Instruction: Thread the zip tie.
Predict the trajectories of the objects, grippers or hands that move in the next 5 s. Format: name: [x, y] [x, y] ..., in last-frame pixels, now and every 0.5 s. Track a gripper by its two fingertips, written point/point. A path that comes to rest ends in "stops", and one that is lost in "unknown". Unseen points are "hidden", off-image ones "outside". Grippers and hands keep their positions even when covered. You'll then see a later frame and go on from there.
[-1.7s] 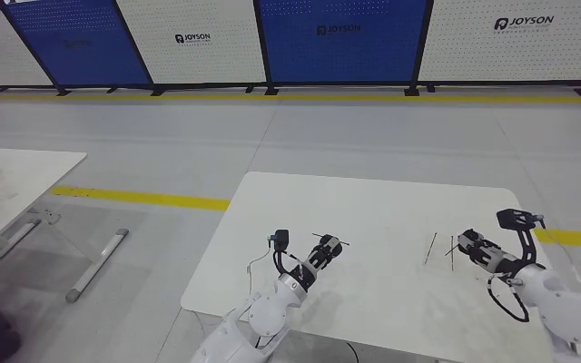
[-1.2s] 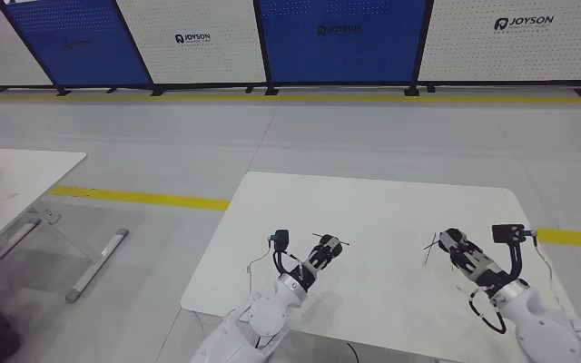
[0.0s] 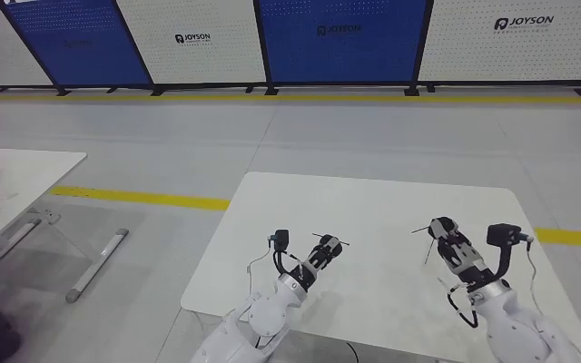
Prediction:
black zip tie: [431, 227] [431, 223] [431, 223] [428, 224] [411, 229] [402, 231] [392, 233] [383, 236] [379, 237] [374, 238] [369, 238]
robot's right gripper: [430, 220]/[431, 220] [431, 217]/[431, 217] [431, 217]/[431, 217] [426, 219]/[426, 219] [411, 223]/[411, 223] [399, 224]/[399, 224] [395, 226]/[395, 226] [375, 233]/[375, 233] [379, 231]/[379, 231] [373, 233]/[373, 233] [369, 233]/[369, 233]

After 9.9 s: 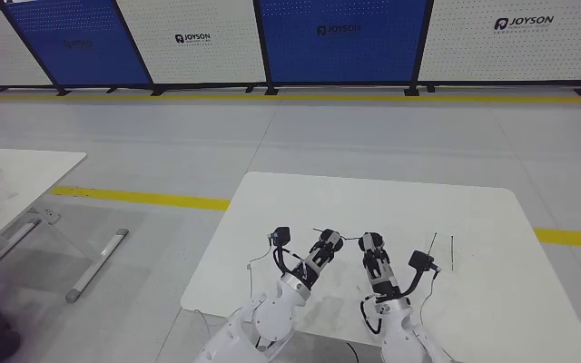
robot's right gripper: [364, 232]/[364, 232] [364, 234]/[365, 234] [362, 234]/[366, 235] [361, 233]/[361, 233] [356, 233]/[356, 233] [354, 235]/[365, 236] [359, 235]/[360, 235] [353, 235]/[353, 235] [352, 236]/[352, 236] [355, 236]/[355, 236] [357, 236]/[357, 236]

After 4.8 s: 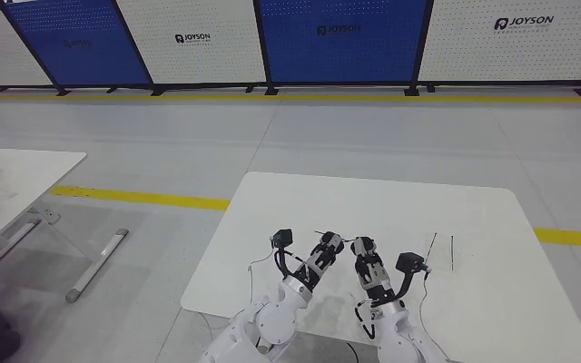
robot's left gripper: [339, 233]/[340, 233] [339, 236]/[345, 233] [343, 235]/[344, 234] [343, 234]/[343, 233] [344, 236]/[345, 236] [345, 238]/[345, 238] [345, 239]/[346, 239] stops

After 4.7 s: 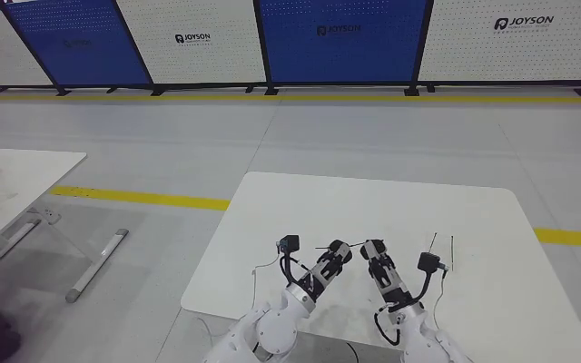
robot's left gripper: [348, 243]/[349, 243] [348, 241]/[348, 241] [338, 245]/[356, 240] [333, 246]/[355, 240] [347, 240]/[348, 240] [348, 241]/[348, 241] [346, 239]/[346, 239] [345, 237]/[345, 237] [350, 239]/[350, 239] stops
robot's right gripper: [365, 240]/[365, 240] [366, 240]/[366, 240] [368, 240]/[368, 240] [371, 239]/[371, 239] [372, 238]/[372, 238] [369, 239]/[369, 239] [367, 241]/[377, 241] [372, 250]/[391, 253] [361, 253]/[397, 248] [357, 252]/[390, 248] [353, 247]/[368, 245]

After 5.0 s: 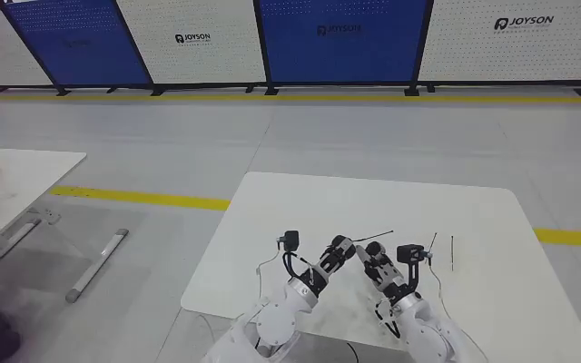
black zip tie: [341, 244] [344, 246] [346, 249] [347, 249] [348, 250] [348, 250] [349, 251] [350, 253] [347, 251] [328, 242] [309, 237]
black zip tie: [374, 236] [376, 239] [378, 242] [373, 245] [369, 247] [365, 249] [359, 251] [355, 253] [351, 251] [335, 239] [314, 234]
robot's left gripper: [351, 237]/[351, 237] [353, 240]/[354, 239] [356, 243]/[356, 243] [356, 244]/[356, 244] [357, 243]/[357, 243] [359, 245]/[359, 245] [360, 245]/[361, 245] [362, 246]/[362, 246] [360, 244]/[360, 244] [338, 233]/[338, 233] [314, 226]/[314, 226]
robot's right gripper: [353, 247]/[368, 245] [352, 248]/[366, 245] [355, 246]/[366, 244] [360, 245]/[361, 245] [357, 248]/[358, 248] [355, 250]/[356, 250] [354, 252]/[354, 252] [353, 252]/[354, 252] [354, 251]/[355, 251] [376, 246]/[399, 244] [438, 237]/[444, 243]

